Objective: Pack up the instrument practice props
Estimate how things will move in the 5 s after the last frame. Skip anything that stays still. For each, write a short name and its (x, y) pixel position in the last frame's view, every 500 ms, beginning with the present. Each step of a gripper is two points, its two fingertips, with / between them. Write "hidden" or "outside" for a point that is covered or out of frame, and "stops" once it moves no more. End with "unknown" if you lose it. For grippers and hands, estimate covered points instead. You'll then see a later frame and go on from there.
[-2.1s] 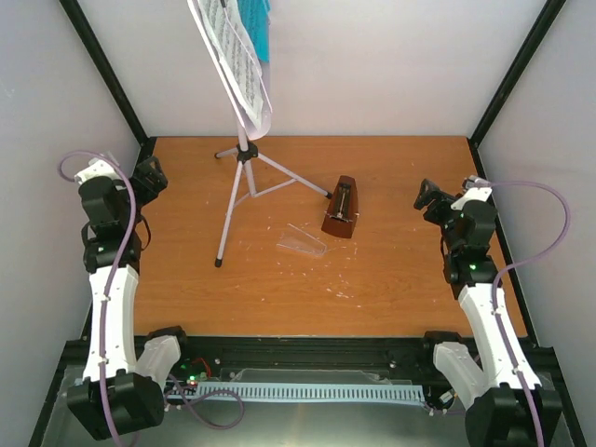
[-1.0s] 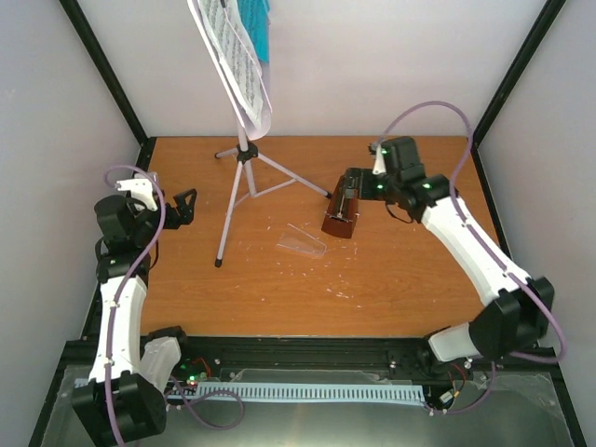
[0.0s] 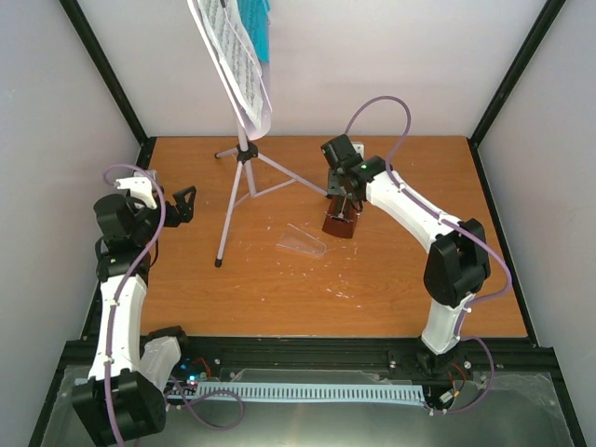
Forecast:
brown wooden metronome: (343, 209) (343, 221) (343, 232) stops
clear plastic metronome cover: (302, 242) (301, 242) (300, 242) (300, 242) (300, 242) (300, 242) (300, 243) (300, 246) (300, 251) (299, 256) (297, 257)
robot's left gripper: (162, 189)/(193, 189) (162, 191)/(193, 189) (166, 190)/(196, 190) (246, 204)/(263, 219) (294, 241)/(303, 255) (301, 248)/(307, 259) (297, 247)/(304, 260) (296, 247)/(302, 257) (301, 261)/(309, 270) (290, 263)/(300, 273) (291, 266)/(296, 272)
robot's right gripper: (336, 183)/(356, 184) (341, 195)/(360, 195) (330, 197)/(365, 197) (373, 200)/(408, 206) (375, 212)/(405, 216) (372, 220)/(401, 223) (370, 219)/(398, 221) (368, 225)/(396, 227) (372, 226)/(400, 228) stops

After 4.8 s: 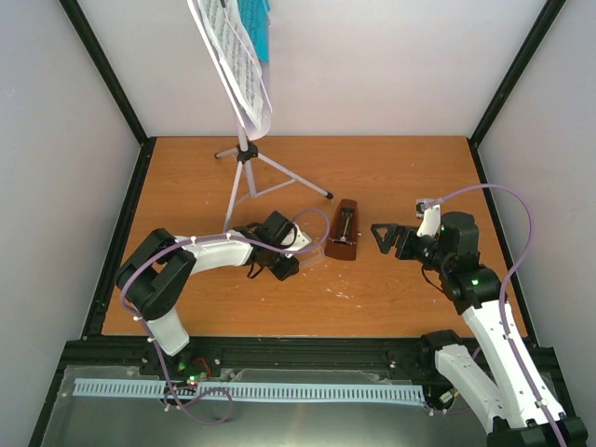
brown wooden metronome: (343, 232) (343, 232) (343, 232) (343, 232) (343, 232) (343, 232) (343, 232) (343, 232) (341, 233) (334, 248) (327, 266)
clear plastic metronome cover: (298, 257) (295, 258) (290, 257) (285, 257) stops
robot's left gripper: (290, 265)/(297, 272) (292, 268)/(298, 275) (292, 272)/(294, 273) (287, 269)/(287, 269) (276, 254)/(303, 268) (312, 190)/(341, 200) (334, 188)/(364, 195) (339, 203)/(370, 214) (338, 205)/(359, 213) (332, 219)/(347, 231) (325, 234)/(344, 260)
robot's right gripper: (373, 227)/(401, 229) (376, 226)/(405, 228) (376, 228)/(404, 230) (370, 238)/(397, 240) (368, 242)/(394, 246) (376, 233)/(405, 238) (384, 238)/(416, 244) (386, 237)/(418, 244) (386, 237)/(417, 244) (383, 238)/(415, 245) (367, 239)/(394, 241)

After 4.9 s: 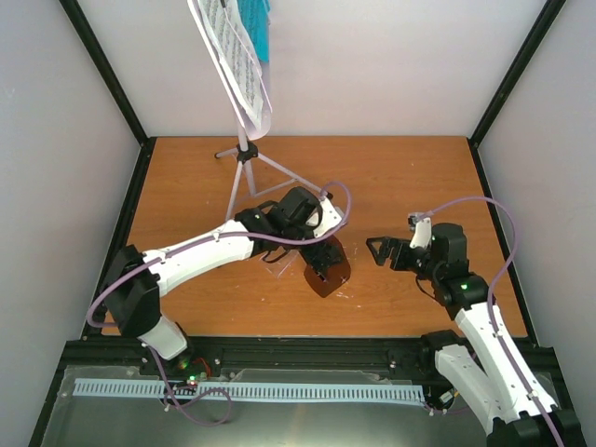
robot's left gripper: (325, 236)/(343, 260) (295, 199)/(315, 222) (247, 189)/(274, 206) stops
robot's right gripper: (368, 241)/(395, 243) (353, 238)/(375, 224) (321, 261)/(346, 238) (315, 266)/(343, 243) (318, 258)/(346, 240) (323, 255)/(350, 239) (327, 255)/(350, 243) stops

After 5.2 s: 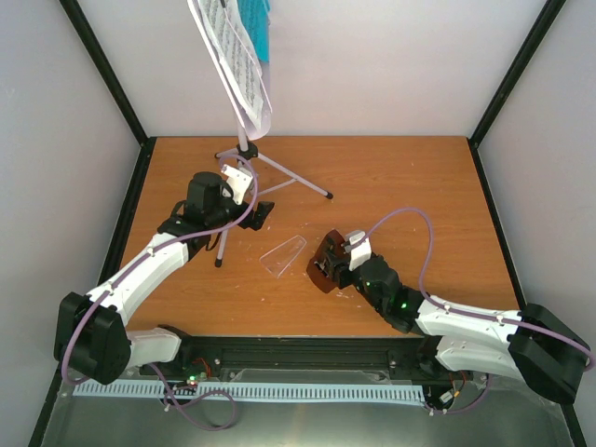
robot's left gripper: (245, 188)/(273, 205) (245, 188)/(273, 205) (245, 190)/(273, 206) (292, 211)/(307, 237) (299, 242)/(309, 264) (318, 243)/(328, 265) (323, 243)/(329, 259) (323, 245)/(328, 257) (323, 244)/(329, 260) (312, 248)/(321, 266) (310, 256)/(320, 268)
robot's right gripper: (325, 251)/(345, 243) (324, 250)/(345, 241) (322, 248)/(355, 233) (365, 194)/(401, 191) (354, 226)/(383, 224) (359, 227)/(388, 224) (358, 229)/(386, 224) (356, 229)/(385, 225) (357, 228)/(385, 225) (356, 265)/(376, 275) (351, 270)/(367, 280)

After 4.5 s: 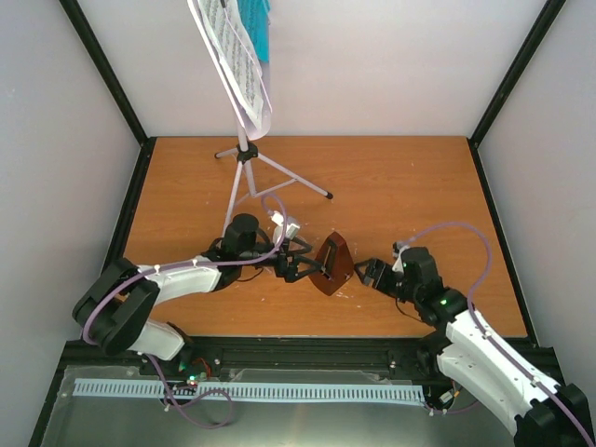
robot's left gripper: (311, 248)/(321, 266) (310, 256)/(320, 268) (311, 260)/(321, 273) (317, 267)/(327, 281) (313, 264)/(326, 278) (268, 244)/(289, 251) (264, 254)/(278, 259) (263, 251)/(278, 257) (264, 247)/(277, 252) (266, 252)/(275, 255) (267, 253)/(274, 255)
robot's right gripper: (356, 265)/(376, 276) (351, 270)/(367, 280) (350, 268)/(365, 276) (349, 265)/(365, 271) (346, 254)/(364, 258) (361, 243)/(384, 247) (361, 253)/(382, 259) stops

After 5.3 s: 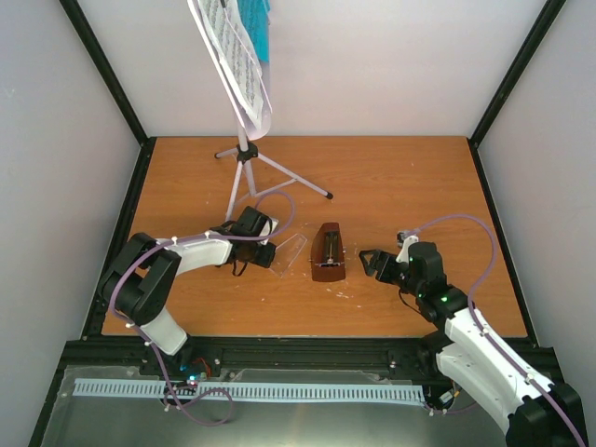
clear plastic metronome cover: (285, 254) (283, 249) (284, 234) (294, 221) (304, 221) (307, 226) (307, 229) (308, 227) (308, 227) (324, 235) (341, 251)
robot's left gripper: (267, 254)/(273, 256) (271, 255)/(271, 255) (271, 240)/(272, 240) (283, 229)/(283, 230) (295, 229)/(295, 229) (299, 237)/(298, 237) (302, 235)/(302, 235) (303, 234)/(303, 234) (303, 233)/(303, 234) (301, 226)/(303, 241) (289, 252)/(301, 260)
robot's right gripper: (361, 253)/(382, 259) (363, 253)/(384, 259) (365, 247)/(391, 253) (366, 220)/(388, 222) (340, 212)/(346, 206) (314, 214)/(319, 203) (313, 215)/(316, 202) (310, 214)/(312, 205) (309, 216)/(310, 208) (317, 222)/(321, 212) (341, 244)/(354, 235)

